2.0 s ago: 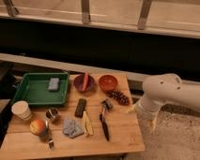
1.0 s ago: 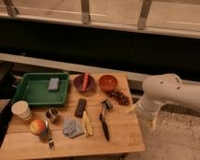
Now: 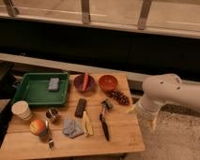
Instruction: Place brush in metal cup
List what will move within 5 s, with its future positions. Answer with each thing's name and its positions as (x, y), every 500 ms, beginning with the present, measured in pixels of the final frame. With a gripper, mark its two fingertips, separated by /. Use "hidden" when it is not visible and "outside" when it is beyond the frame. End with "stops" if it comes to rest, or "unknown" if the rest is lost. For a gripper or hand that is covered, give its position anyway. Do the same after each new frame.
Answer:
robot's right gripper: (129, 115)/(153, 130) (127, 115)/(152, 128) (105, 115)/(130, 121) (105, 115)/(130, 120) (100, 104)/(124, 108) (99, 102)/(120, 107) (99, 103)/(120, 108) (96, 111)/(116, 116) (94, 117)/(113, 122) (100, 118)/(108, 120) (103, 118)/(105, 119)

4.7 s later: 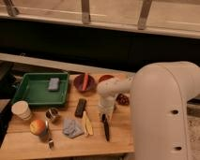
black-handled dish brush: (107, 119) (106, 113) (101, 107) (89, 102) (83, 105) (75, 106) (66, 108) (61, 110) (60, 111) (59, 113) (58, 115)
robot's right gripper: (103, 118)/(106, 119) (104, 116)/(106, 116) (101, 105)/(104, 106) (89, 101)/(91, 101) (82, 103)/(84, 103) (79, 104)/(81, 103) (65, 106)/(68, 105) (58, 111)/(60, 109) (58, 112)/(60, 110) (58, 113)/(60, 112) (56, 117)/(58, 115)

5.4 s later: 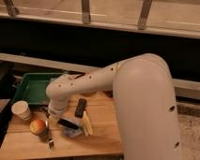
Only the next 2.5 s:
black-handled dish brush: (58, 119) (61, 122) (63, 120) stops
robot's right gripper: (57, 122)/(58, 120) (59, 126)/(61, 123) (57, 129)/(67, 116) (55, 128)/(67, 113) (54, 127)/(67, 112) (61, 113)/(77, 101)

